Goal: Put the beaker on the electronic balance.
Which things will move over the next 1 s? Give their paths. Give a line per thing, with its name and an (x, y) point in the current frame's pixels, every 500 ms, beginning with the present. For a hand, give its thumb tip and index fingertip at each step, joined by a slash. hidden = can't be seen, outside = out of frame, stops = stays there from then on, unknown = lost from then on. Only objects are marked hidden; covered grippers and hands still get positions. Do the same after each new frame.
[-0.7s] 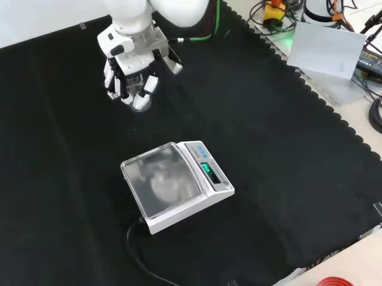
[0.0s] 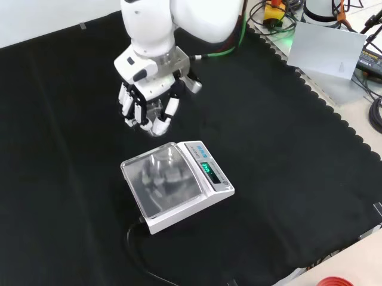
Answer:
clear glass beaker: (153, 117) (167, 139) (167, 158)
white robot hand: (156, 131)/(148, 128) (170, 153)/(162, 150) (169, 172)/(160, 170)

